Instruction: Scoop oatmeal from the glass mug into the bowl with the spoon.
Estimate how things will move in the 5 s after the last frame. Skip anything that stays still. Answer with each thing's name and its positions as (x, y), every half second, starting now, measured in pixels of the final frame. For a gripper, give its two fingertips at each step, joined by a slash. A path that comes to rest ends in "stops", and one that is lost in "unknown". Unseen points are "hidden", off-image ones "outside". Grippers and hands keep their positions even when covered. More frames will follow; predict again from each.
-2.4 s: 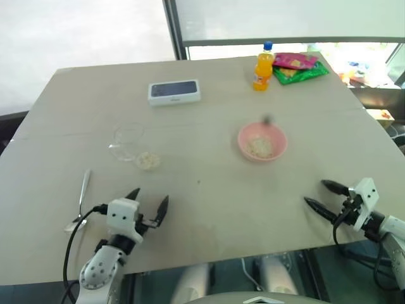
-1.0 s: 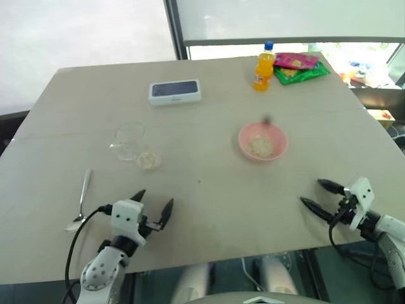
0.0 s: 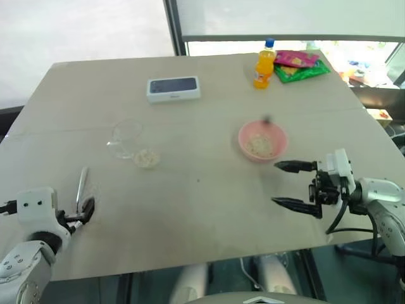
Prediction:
metal spoon: (80, 203) (80, 203) (77, 197) (63, 92) (177, 111) (225, 137) (242, 135) (261, 128) (270, 120) (260, 116) (260, 114)
glass mug: (135, 146) (135, 146) (135, 146) (135, 146) (135, 146) (135, 146) (135, 146) (135, 146) (131, 145) (129, 145) (126, 146)
pink bowl: (263, 141) (263, 141) (263, 141) (263, 141) (263, 141) (263, 141) (267, 138) (276, 132) (288, 126) stops
left gripper: (51, 198)/(93, 197) (75, 199)/(96, 199) (78, 196)/(84, 196) (61, 96)/(69, 96) (173, 114)/(178, 116) (223, 137)/(226, 140) (206, 136)/(215, 143) (168, 128)/(185, 140) (111, 158)/(135, 162) (79, 164)/(103, 163) (82, 158)/(103, 158)
right gripper: (271, 199)/(274, 165) (269, 212)/(268, 172) (269, 213)/(269, 174) (269, 196)/(272, 159) (256, 135)/(271, 121) (237, 113)/(251, 111) (252, 108)/(257, 107) (277, 102)/(280, 101) (287, 97)/(290, 95) (283, 90)/(286, 89) (285, 89)/(287, 87)

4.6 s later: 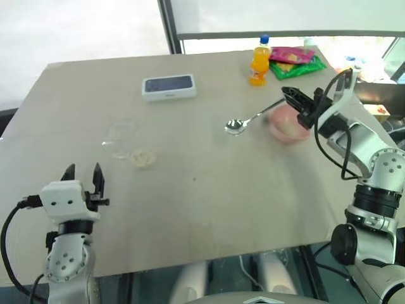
metal spoon: (257, 115) (261, 114) (262, 113) (260, 106) (256, 92) (252, 78) (247, 95) (242, 110) (251, 112) (272, 102) (290, 96)
glass mug: (129, 145) (125, 146) (125, 145) (144, 138) (182, 132) (220, 125) (223, 122) (228, 117) (237, 120) (244, 120) (245, 120)
left gripper: (74, 163)/(97, 162) (85, 155)/(103, 155) (100, 140)/(106, 141) (121, 133)/(126, 134) (163, 122)/(167, 124) (204, 111)/(208, 114) (209, 105)/(213, 109) (221, 96)/(225, 99) (229, 100)/(232, 104) (235, 100)/(238, 103) (238, 99)/(241, 102)
right gripper: (282, 89)/(284, 87) (285, 89)/(288, 88) (288, 88)/(290, 87) (285, 79)/(288, 78) (279, 61)/(282, 59) (272, 42)/(275, 40) (256, 64)/(259, 63) (242, 87)/(245, 85) (258, 89)/(261, 87) (294, 78)/(297, 77) (316, 78)/(318, 76)

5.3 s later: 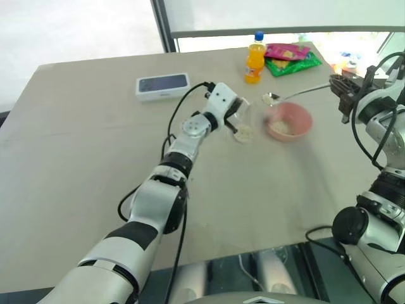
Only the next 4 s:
metal spoon: (300, 92) (303, 90) (303, 90) (290, 72) (266, 78) (253, 109) (247, 118) stops
glass mug: (246, 120) (243, 119) (239, 119) stops
left gripper: (239, 98)/(242, 101) (234, 99)/(237, 102) (227, 102)/(230, 104) (224, 104)/(227, 106) (224, 106)/(227, 108) (224, 107)/(228, 109) (221, 108)/(229, 114) (194, 121)/(211, 131) (161, 175)/(186, 183)
right gripper: (330, 78)/(332, 75) (324, 74)/(326, 71) (314, 70)/(316, 67) (305, 40)/(308, 38) (281, 43)/(284, 41) (266, 59)/(276, 55) (272, 53)/(289, 48) (287, 89)/(310, 85) (293, 175)/(312, 162)

